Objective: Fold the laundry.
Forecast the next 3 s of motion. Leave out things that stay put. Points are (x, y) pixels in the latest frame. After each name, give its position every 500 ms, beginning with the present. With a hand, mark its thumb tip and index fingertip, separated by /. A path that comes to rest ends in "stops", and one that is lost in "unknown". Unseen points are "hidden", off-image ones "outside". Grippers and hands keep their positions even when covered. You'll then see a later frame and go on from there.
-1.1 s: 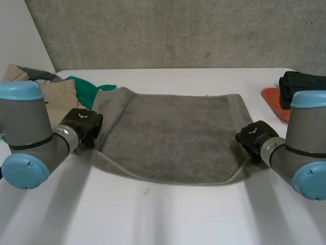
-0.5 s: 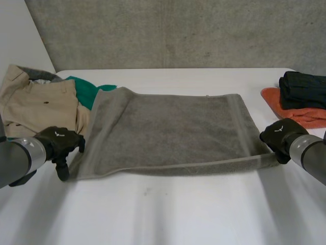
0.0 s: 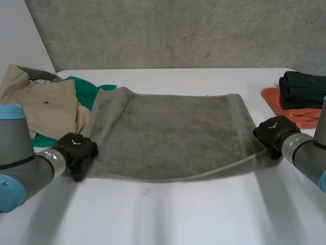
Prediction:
gray towel: (171, 137) (174, 131) (177, 111) (176, 108) (193, 32) (182, 133) (184, 149)
left robot hand: (78, 179)/(93, 156) (78, 156)/(85, 147) (48, 92)/(56, 80) (73, 67)/(80, 58) (70, 40)/(78, 34) (87, 155)/(94, 147) (84, 146)/(92, 137)
right robot hand: (274, 157)/(266, 147) (276, 160)/(268, 150) outside (283, 65)/(277, 54) outside (295, 149)/(286, 139) (283, 130)/(274, 121)

